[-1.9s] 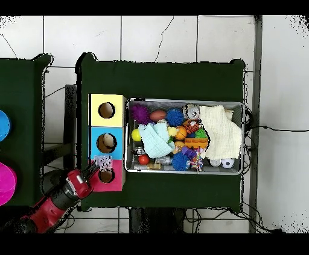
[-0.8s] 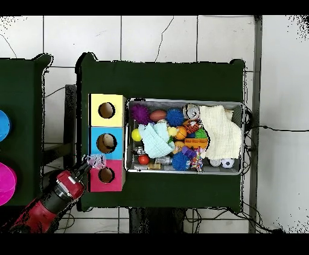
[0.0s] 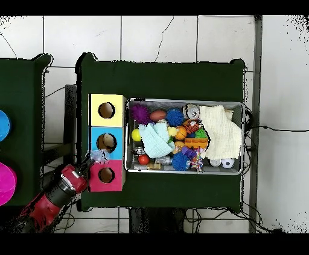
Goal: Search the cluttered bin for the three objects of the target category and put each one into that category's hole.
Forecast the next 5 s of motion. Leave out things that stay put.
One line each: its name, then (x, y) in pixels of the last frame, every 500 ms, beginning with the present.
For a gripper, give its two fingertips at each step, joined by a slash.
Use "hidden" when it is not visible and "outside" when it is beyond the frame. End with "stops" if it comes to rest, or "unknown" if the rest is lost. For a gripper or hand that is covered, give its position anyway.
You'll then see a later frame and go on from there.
crushed clear plastic bottle: (100, 156) (100, 154) (107, 149) (110, 145) (104, 140) (103, 140) (103, 140) (103, 140) (103, 140) (103, 141) (105, 142)
gripper: (93, 160)/(93, 160) (94, 158)/(94, 158) (100, 153)/(100, 153) (103, 147)/(103, 147) (96, 143)/(96, 143) (95, 143)/(95, 143) (95, 143)/(95, 143) (95, 143)/(95, 143) (94, 143)/(94, 143) (96, 145)/(96, 145) (97, 146)/(97, 146)

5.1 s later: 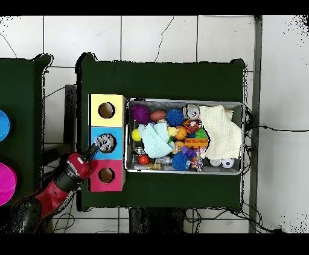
gripper: (98, 146)/(98, 146) (98, 145)/(103, 151) (99, 146)/(104, 152) (104, 142)/(109, 149) (122, 124)/(128, 130) (141, 116)/(149, 120) (145, 114)/(153, 118) (145, 115)/(153, 119) (141, 116)/(149, 119) (139, 118)/(147, 120) (136, 118)/(144, 121)

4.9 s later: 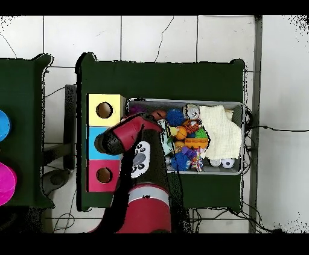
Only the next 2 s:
gripper: (137, 118)/(145, 120) (134, 120)/(142, 122) (132, 121)/(141, 124) (135, 119)/(145, 121) (150, 118)/(160, 120)

